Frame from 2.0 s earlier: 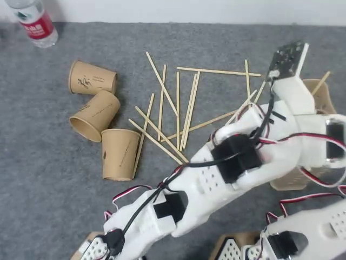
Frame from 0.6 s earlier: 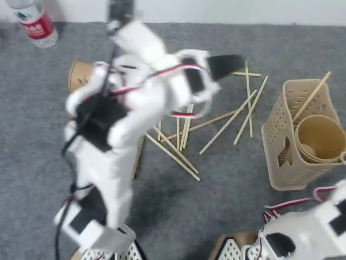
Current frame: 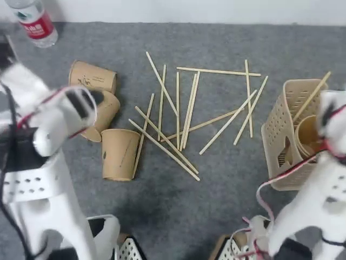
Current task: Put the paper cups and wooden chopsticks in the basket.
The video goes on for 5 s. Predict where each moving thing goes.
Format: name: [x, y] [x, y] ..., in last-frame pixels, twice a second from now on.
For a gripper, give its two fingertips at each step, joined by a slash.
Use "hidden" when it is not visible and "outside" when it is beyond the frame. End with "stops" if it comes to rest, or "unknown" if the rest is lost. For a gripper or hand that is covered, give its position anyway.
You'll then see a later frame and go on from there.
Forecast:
wooden chopstick: [167, 140] [167, 140] [167, 140] [167, 140] [167, 140] [165, 141] [163, 142] [162, 143] [190, 81] [309, 44] [304, 57]
wooden chopstick: [228, 122] [228, 122] [228, 122] [228, 122] [229, 123] [231, 127] [233, 130] [235, 133] stops
left gripper: [101, 94]/[103, 97] [64, 142]/[67, 145] [57, 161]/[59, 164] [52, 176]/[55, 179] [62, 177]/[65, 179] [66, 173]/[69, 175] [70, 169]/[73, 171] [74, 165]/[77, 167] stops
right gripper: [331, 111]/[336, 108] [223, 112]/[230, 106] [186, 126]/[195, 118] [156, 137]/[168, 128] [157, 139]/[169, 130] [156, 139]/[165, 133] [156, 140]/[161, 135] [155, 140]/[158, 137] [188, 83]/[192, 80] [305, 40]/[313, 41] [298, 62]/[305, 64]

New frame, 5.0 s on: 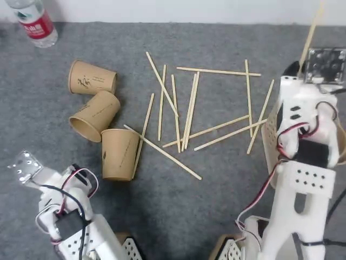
wooden chopstick: [304, 57] [310, 73] [303, 86] [297, 98] [291, 111] [297, 103] [304, 94] [313, 87] [329, 86] hidden [328, 82]
beige plastic basket: [303, 134] [303, 134] [303, 134] [303, 134] [303, 134] [308, 125] [314, 117] [321, 110] [333, 111] stops
right gripper: [298, 62]/[305, 64] [303, 77]/[310, 79] [316, 91]/[322, 94] [328, 105]/[334, 109] [341, 119]/[345, 123] [339, 118]/[345, 122] [338, 118]/[344, 120] [336, 117]/[343, 118] outside [309, 103]/[319, 94] [249, 129]/[256, 115]

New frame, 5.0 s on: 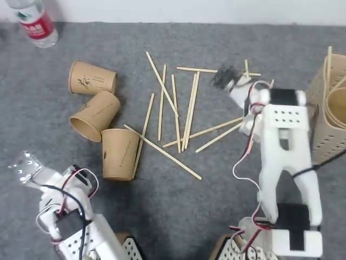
wooden chopstick: [206, 131] [206, 131] [205, 129] [200, 133] [202, 135] [202, 138] [202, 138] [203, 139] [212, 139] [246, 135] [249, 142]
wooden chopstick: [234, 129] [234, 129] [234, 122] [234, 130] [234, 136] [233, 150] [233, 153] stops
right gripper: [249, 129]/[256, 115] [234, 137]/[237, 120] [236, 132]/[237, 115] [237, 131]/[238, 119] [240, 131]/[241, 115] [239, 145]/[241, 127] [235, 147]/[238, 135] [235, 148]/[237, 141] [241, 143]/[243, 140] [265, 121]/[267, 116] [255, 134]/[259, 124]

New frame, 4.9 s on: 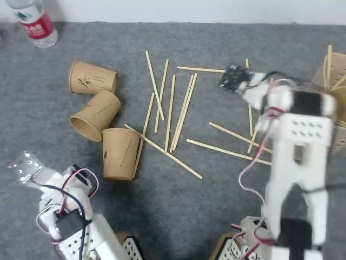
wooden chopstick: [328, 81] [328, 81] [328, 81] [328, 81] [328, 81] [328, 81] [328, 81] hidden hidden hidden [325, 98]
wooden chopstick: [249, 141] [249, 144] [247, 146] [255, 123] hidden hidden hidden hidden hidden hidden [327, 96]
left gripper: [74, 165]/[77, 167] [74, 165]/[77, 167] [74, 165]/[77, 167] [74, 165]/[77, 167] [74, 165]/[77, 167] [74, 165]/[77, 167] [74, 165]/[77, 167] [74, 165]/[77, 167] [74, 165]/[77, 167] [77, 166]/[80, 168] [80, 158]/[84, 161]
right gripper: [261, 131]/[265, 121] [230, 146]/[235, 133] [231, 144]/[235, 136] [241, 117]/[244, 113] [268, 96]/[271, 94] [302, 91]/[305, 91] [336, 86]/[339, 88] [336, 69]/[344, 70] [328, 49]/[341, 49] [259, 117]/[268, 115] [218, 159]/[224, 155]

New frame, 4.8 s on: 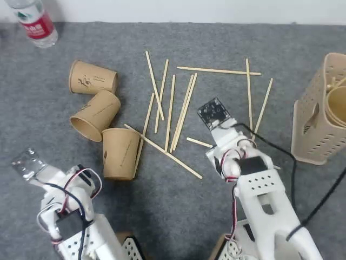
brown paper cup: [96, 116] [96, 116] [97, 115] [99, 112] [102, 109] [96, 107] [92, 108] [109, 85] [130, 55] [169, 50] [209, 44]
brown paper cup: [92, 79] [92, 79] [93, 78] [94, 76] [94, 74] [95, 72] [94, 76] hidden hidden hidden [90, 88]
left gripper: [78, 166]/[82, 168] [82, 146]/[88, 150] [86, 133]/[95, 138] [89, 127]/[102, 134] [91, 122]/[109, 130] [102, 115]/[109, 119] [102, 112]/[107, 114] [114, 80]/[119, 82] [130, 42]/[136, 43] [174, 38]/[180, 39] [218, 34]/[224, 35]
right gripper: [218, 158]/[224, 154] [218, 160]/[223, 156] [218, 162]/[222, 158] [217, 163]/[222, 160] [216, 165]/[221, 161] [215, 165]/[220, 161] [215, 165]/[220, 161] [215, 165]/[220, 161] [215, 165]/[220, 161] [234, 144]/[241, 142] [253, 123]/[262, 122]

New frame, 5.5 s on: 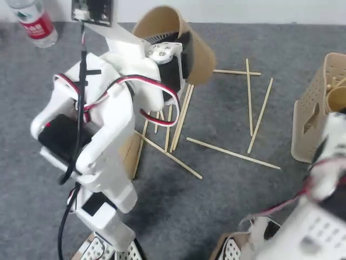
wooden chopstick: [325, 98] [325, 98] [328, 97] [312, 93] [292, 93] [268, 94] hidden hidden hidden hidden hidden
wooden chopstick: [327, 96] [327, 96] [331, 95] [316, 91] [296, 91] [271, 92] hidden hidden hidden hidden hidden
beige plastic basket: [331, 109] [331, 109] [334, 108] [318, 105] [299, 104] [277, 104] [272, 104] [272, 104] [272, 104] [275, 104] [277, 104]
brown paper cup: [174, 46] [174, 46] [180, 52] [183, 53] [184, 53] [187, 53] [226, 62] [256, 69] [270, 76] [279, 79] [288, 81]
left gripper: [182, 34]/[189, 35] [182, 34]/[189, 35] [187, 39]/[193, 40] [189, 40]/[195, 41] [190, 39]/[196, 40] [192, 38]/[199, 39] [232, 52]/[238, 53] [268, 65]/[274, 67] [288, 78]/[293, 81] [299, 84]/[304, 87] [308, 87]/[314, 90]
right gripper: [338, 112]/[345, 113] outside [345, 113]/[345, 117] [335, 110]/[339, 112] [315, 108]/[320, 110] [293, 107]/[298, 109] [308, 108]/[321, 109] outside outside outside outside

